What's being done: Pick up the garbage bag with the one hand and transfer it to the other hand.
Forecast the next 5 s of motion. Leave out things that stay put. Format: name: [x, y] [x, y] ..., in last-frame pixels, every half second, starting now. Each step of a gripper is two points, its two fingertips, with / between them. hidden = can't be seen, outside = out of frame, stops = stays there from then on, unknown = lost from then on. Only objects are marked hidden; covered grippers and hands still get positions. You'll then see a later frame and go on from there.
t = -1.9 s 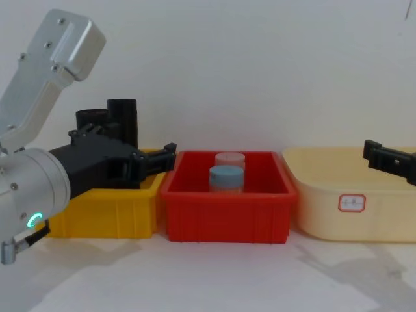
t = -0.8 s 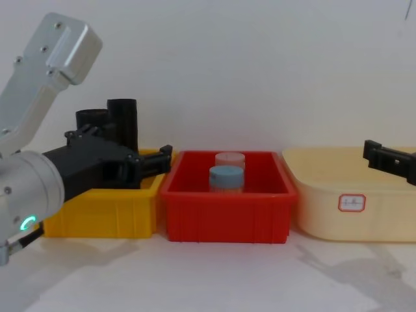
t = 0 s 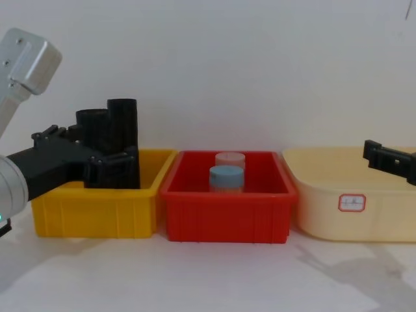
black garbage bag roll: [98, 166] [98, 166] [98, 166] [98, 166] [98, 166] [97, 166] [97, 164] [101, 152] [122, 131] [166, 107] [223, 85]
left gripper: [131, 159]/[75, 135] [120, 156]/[68, 135] [110, 161]/[61, 137] [110, 158]/[61, 135] [116, 153]/[69, 133] [120, 147]/[76, 131] [117, 134]/[81, 124] [118, 118]/[84, 110] [137, 95]/[103, 88] [180, 69]/[146, 62] [237, 41]/[202, 37]

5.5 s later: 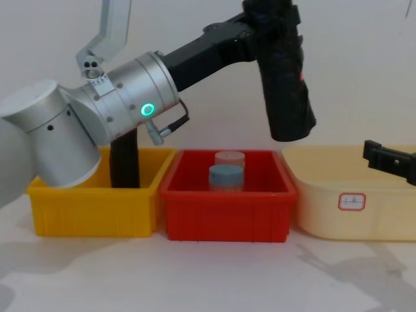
black garbage bag roll: [280, 64] [289, 63] [297, 61] [300, 61] [300, 61] [299, 62] [298, 62] [298, 62] [296, 59] [313, 51] [361, 44]
left gripper: [294, 14]/[257, 11] [302, 11]/[265, 9] [310, 8]/[272, 6] [313, 8]/[274, 6] [313, 8]/[274, 6] [313, 8]/[274, 6] [313, 8]/[274, 6] [313, 8]/[274, 6] [313, 8]/[274, 7] [318, 9]/[274, 13] [318, 10]/[274, 14]
right gripper: [369, 151]/[415, 139] [364, 146]/[415, 134] [360, 141]/[415, 129] [323, 126]/[379, 102] [291, 116]/[345, 89] [279, 115]/[329, 86] [277, 110]/[323, 84] [276, 103]/[318, 83] [277, 92]/[309, 79] [292, 82]/[324, 70] [339, 73]/[370, 64]

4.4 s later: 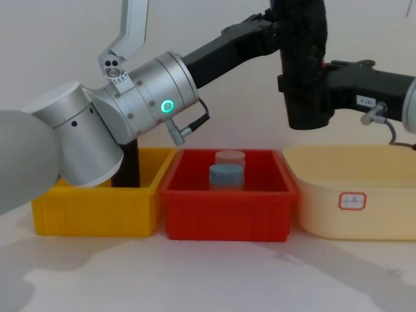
black garbage bag roll: [304, 52] [351, 46] [400, 154] hidden hidden hidden hidden hidden hidden hidden hidden
left gripper: [318, 9]/[274, 13] [318, 10]/[274, 14] [318, 10]/[274, 14] [318, 10]/[274, 14] [294, 9]/[249, 11] [249, 11]/[203, 11] [182, 27]/[134, 25] [117, 57]/[67, 53] [72, 77]/[19, 73] [56, 84]/[3, 79] [53, 86]/[0, 81]
right gripper: [282, 84]/[315, 71] [330, 75]/[361, 65] [376, 85]/[407, 78] [389, 85]/[415, 78] [373, 70]/[412, 64] [340, 61]/[388, 55] [289, 74]/[334, 67] [234, 102]/[275, 91] [197, 121]/[237, 110] [195, 123]/[235, 118] [209, 123]/[248, 117]

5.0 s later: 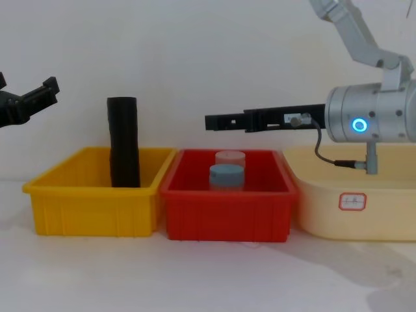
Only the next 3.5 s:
toothpick jar with blue lid: [226, 196] [226, 196] [227, 195] [227, 194] [227, 193] [229, 159] [252, 128] [305, 114]
right gripper: [209, 123]/[248, 117] [213, 150]/[250, 135] [214, 167]/[248, 148] [215, 180]/[246, 159] [215, 178]/[240, 162] [219, 143]/[243, 129] [244, 111]/[269, 100] [299, 96]/[326, 87]

